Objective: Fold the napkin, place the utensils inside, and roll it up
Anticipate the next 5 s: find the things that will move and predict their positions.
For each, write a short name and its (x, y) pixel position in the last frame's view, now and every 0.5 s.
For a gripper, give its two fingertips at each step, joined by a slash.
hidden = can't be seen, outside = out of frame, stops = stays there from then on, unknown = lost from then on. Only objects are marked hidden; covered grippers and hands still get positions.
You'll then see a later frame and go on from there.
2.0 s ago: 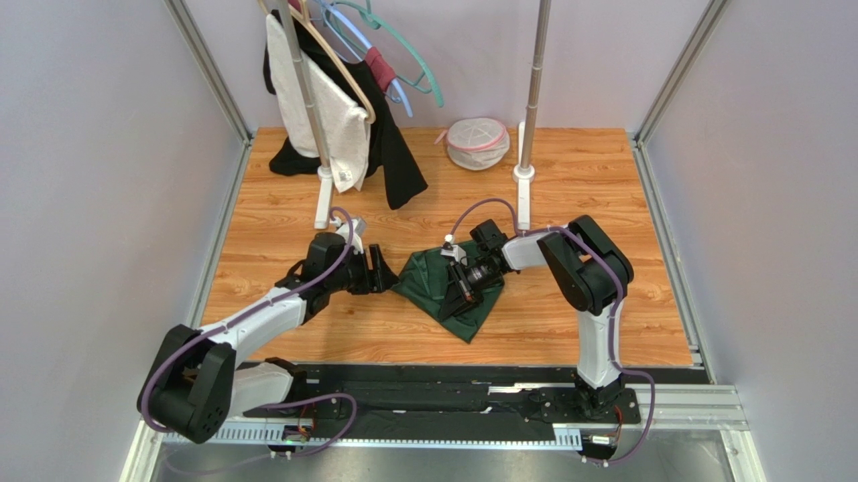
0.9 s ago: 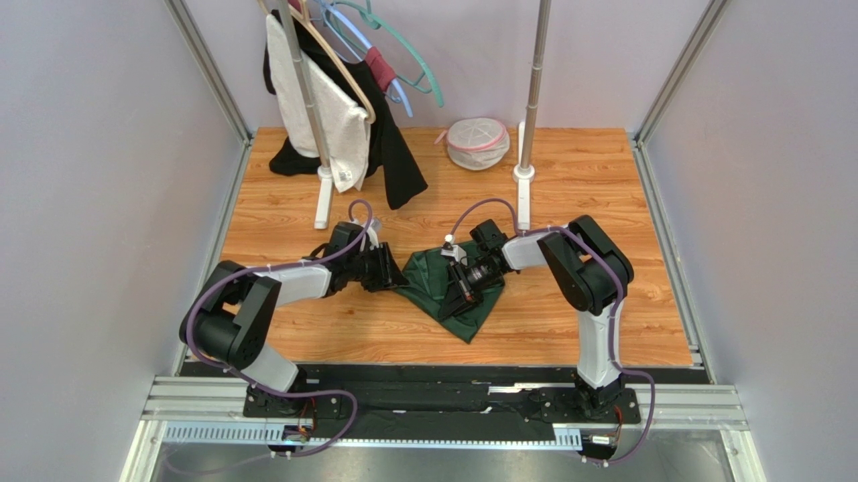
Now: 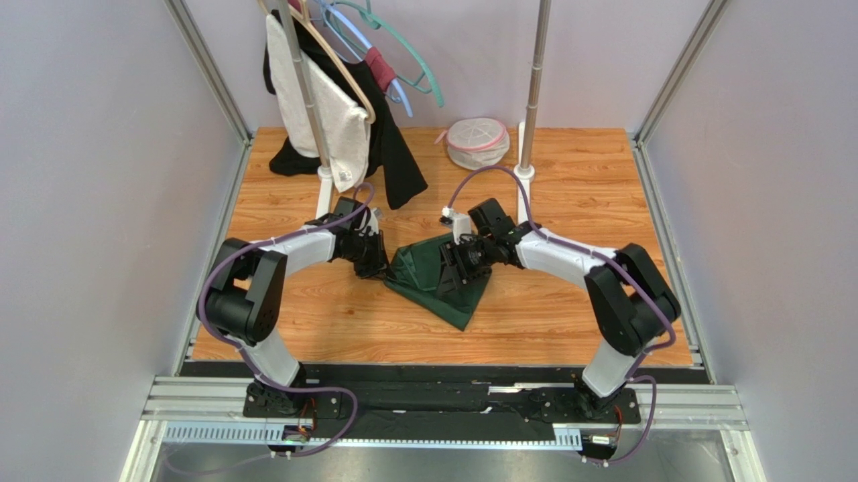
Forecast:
dark green napkin: (442, 278) (441, 278) (442, 277) (440, 281) (447, 284) (454, 282) (458, 281) stops
left gripper: (391, 274)/(387, 278) (386, 274)/(382, 278) (384, 274)/(380, 278) (392, 259)/(379, 264) (398, 264)/(387, 271) (414, 271)/(403, 279) (429, 272)/(418, 280) (432, 270)/(421, 278) stops
right gripper: (437, 285)/(444, 295) (398, 301)/(422, 320) (396, 305)/(421, 324) (412, 296)/(424, 306) (420, 293)/(427, 301) (423, 292)/(430, 300) (426, 291)/(433, 299) (439, 286)/(446, 295) (454, 290)/(462, 300) (467, 301)/(476, 310) (468, 303)/(478, 312)

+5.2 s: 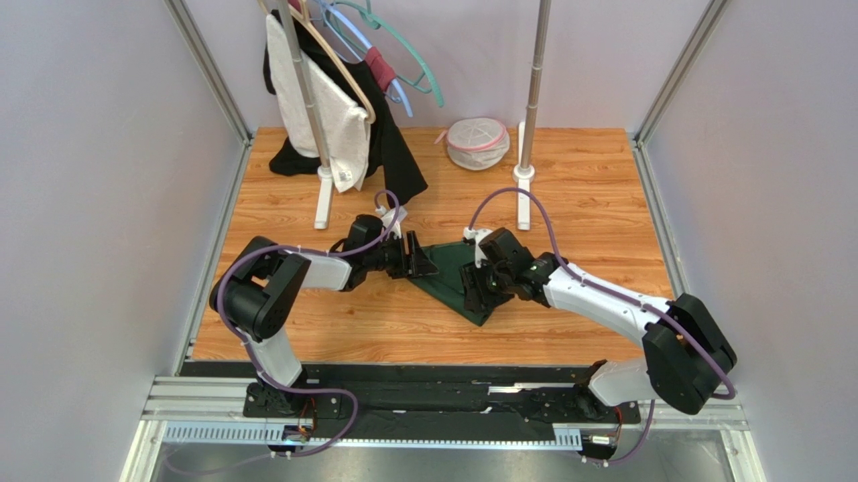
dark green napkin: (460, 278) (460, 277) (460, 281) (459, 294) (463, 297) (466, 299) (465, 299) (460, 293) (453, 298) stops
left gripper: (438, 268)/(426, 276) (430, 265)/(421, 273) (425, 261)/(415, 269) (409, 253)/(394, 261) (409, 267)/(396, 275) (418, 270)/(408, 278) (422, 271)/(417, 276) (413, 274)/(409, 278) (405, 277)/(401, 281) (403, 277)/(398, 282) (402, 271)/(392, 279)
right gripper: (464, 301)/(476, 312) (416, 295)/(440, 321) (421, 299)/(441, 318) (434, 301)/(448, 314) (439, 304)/(449, 314) (443, 304)/(450, 312) (443, 304)/(449, 312) (437, 289)/(444, 297) (418, 296)/(433, 310) (413, 306)/(440, 332) (427, 305)/(443, 321)

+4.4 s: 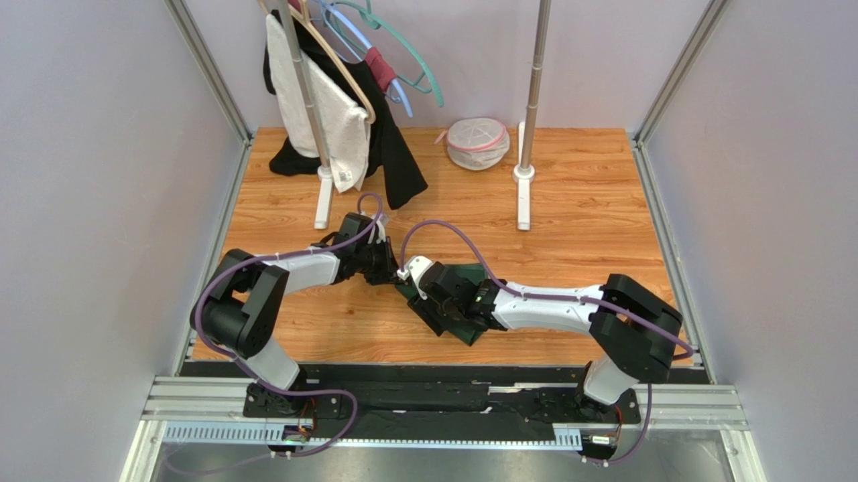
dark green napkin: (450, 299) (453, 297) (454, 296) (453, 296) (453, 291) (453, 288) (453, 287) (449, 283) stops
left gripper: (404, 278)/(399, 283) (402, 273)/(394, 280) (402, 268)/(390, 277) (409, 266)/(402, 273) (414, 259)/(410, 263) (414, 261)/(410, 265) (413, 260)/(409, 264) (406, 255)/(398, 260) (401, 253)/(389, 260) (402, 261)/(393, 268) (403, 262)/(398, 267)
right gripper: (410, 307)/(440, 335) (424, 305)/(443, 323) (436, 304)/(444, 313) (434, 303)/(442, 312) (428, 297)/(436, 305) (434, 287)/(448, 299) (421, 295)/(445, 323) (431, 294)/(449, 314) (440, 292)/(451, 303) (438, 293)/(446, 301) (437, 291)/(445, 299)

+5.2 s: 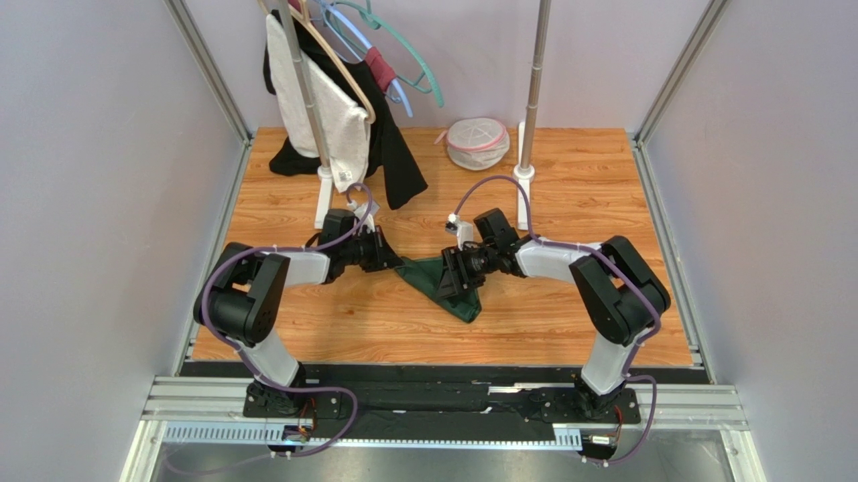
dark green napkin: (444, 284) (444, 284) (442, 281) (441, 279) (438, 277) (434, 282) (436, 280) (435, 281) (433, 283) stops
left gripper: (404, 262)/(399, 266) (404, 258)/(399, 262) (404, 258)/(399, 262) (406, 256)/(398, 261) (398, 256)/(388, 264) (399, 258)/(391, 265) (401, 257)/(396, 262) (399, 256)/(395, 260) (399, 256)/(395, 260) (400, 251)/(392, 256) (397, 245)/(386, 252)
right gripper: (437, 289)/(445, 299) (428, 300)/(441, 313) (417, 295)/(444, 321) (433, 293)/(449, 310) (438, 291)/(448, 299) (434, 293)/(443, 301) (436, 288)/(445, 296) (429, 292)/(441, 303) (426, 292)/(442, 310) (430, 289)/(445, 305) (432, 289)/(443, 298)

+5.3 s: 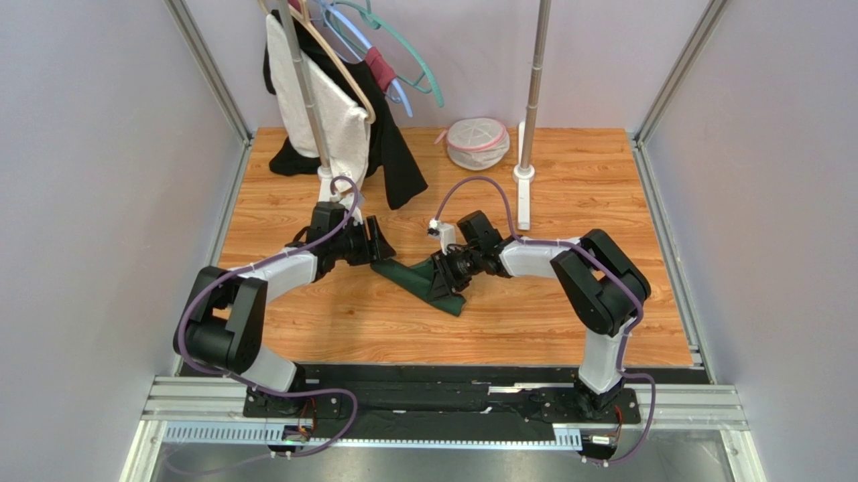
right gripper: (428, 292)/(437, 300) (428, 293)/(436, 301) (436, 280)/(446, 288) (407, 289)/(428, 311) (413, 288)/(433, 304) (424, 285)/(437, 295) (425, 289)/(433, 296) (422, 289)/(432, 296) (412, 290)/(427, 301) (406, 287)/(427, 304) (409, 282)/(430, 301)

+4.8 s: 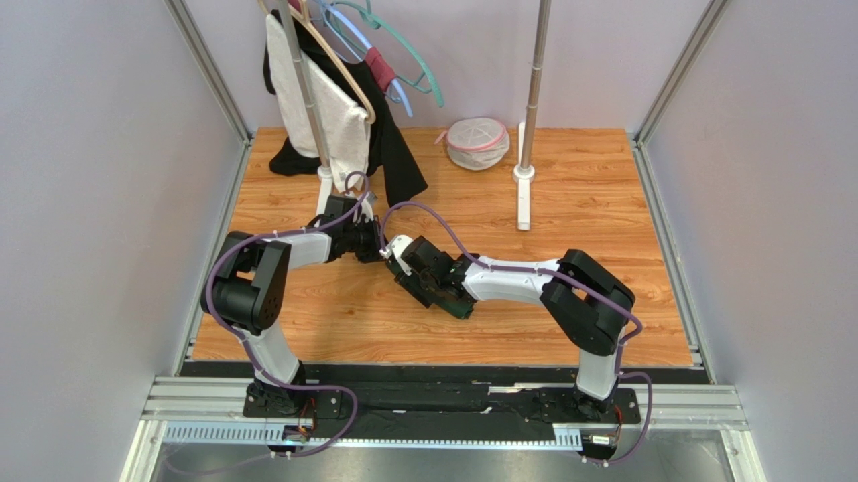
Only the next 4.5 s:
dark green napkin: (432, 287) (433, 280) (430, 285) (428, 289) (433, 286) (433, 285) (432, 285) (432, 284) (436, 280) (456, 269)
left gripper: (394, 254)/(389, 258) (395, 237)/(383, 245) (396, 247)/(387, 253) (397, 254)/(391, 259) (398, 258)/(394, 262) (397, 256)/(393, 260) (396, 254)/(392, 258) (397, 253)/(392, 257) (402, 243)/(391, 250) (397, 229)/(383, 238)
right gripper: (402, 284)/(428, 307) (424, 279)/(434, 288) (420, 284)/(428, 291) (416, 287)/(425, 294) (422, 283)/(432, 291) (414, 282)/(431, 297) (407, 282)/(431, 303) (413, 282)/(436, 301) (426, 275)/(441, 288) (450, 267)/(461, 275)

